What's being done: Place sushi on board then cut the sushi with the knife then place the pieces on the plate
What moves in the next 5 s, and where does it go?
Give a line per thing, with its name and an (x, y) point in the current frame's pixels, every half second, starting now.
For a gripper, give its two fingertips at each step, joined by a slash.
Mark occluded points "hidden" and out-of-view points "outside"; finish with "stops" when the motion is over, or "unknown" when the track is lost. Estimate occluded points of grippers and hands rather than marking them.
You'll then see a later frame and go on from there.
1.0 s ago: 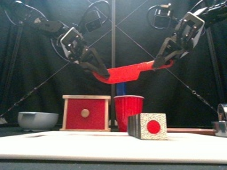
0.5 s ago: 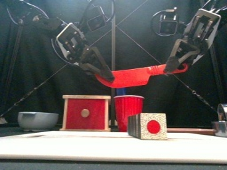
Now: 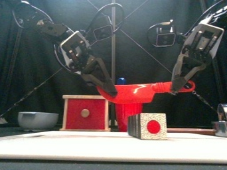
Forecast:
red plastic knife: (143, 92) (146, 100) (148, 105) (149, 110) (148, 119) (144, 117) (142, 100) (148, 95) (151, 102) (152, 110) (152, 118)
left gripper: (116, 96)/(113, 94) (120, 103)/(117, 101) (120, 107)/(118, 105) (120, 112)/(118, 110) (120, 122)/(118, 120) (118, 120)/(116, 119) (115, 103)/(113, 102) (118, 99)/(116, 98) (120, 106)/(117, 104) (120, 114)/(117, 112) (120, 122)/(117, 120)
right gripper: (173, 92)/(172, 93) (179, 101)/(177, 103) (181, 107)/(178, 108) (182, 113)/(180, 114) (182, 122)/(180, 122) (175, 120)/(173, 120) (172, 101)/(171, 102) (184, 95)/(182, 97) (188, 104)/(185, 105) (190, 113)/(187, 113) (190, 121)/(188, 121)

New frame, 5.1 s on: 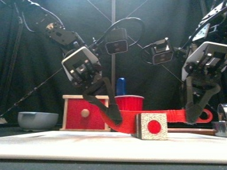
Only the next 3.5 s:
red plastic knife: (152, 120) (148, 121) (149, 94) (155, 95) (157, 99) (157, 107) (159, 120) (162, 116)
toy sushi piece with red dot: (153, 126) (153, 126) (153, 126) (153, 126) (153, 126) (154, 126) (155, 127) (158, 127)
left gripper: (120, 124)/(117, 122) (118, 125)/(116, 123) (119, 98)/(117, 96) (123, 100)/(120, 98) (122, 102)/(120, 100) (122, 110)/(119, 108) (121, 124)/(118, 122) (120, 122)/(118, 120)
right gripper: (190, 123)/(188, 123) (184, 123)/(182, 122) (186, 95)/(183, 97) (195, 96)/(192, 98) (198, 102)/(194, 103) (199, 109)/(196, 110) (204, 123)/(200, 123) (209, 119)/(204, 119)

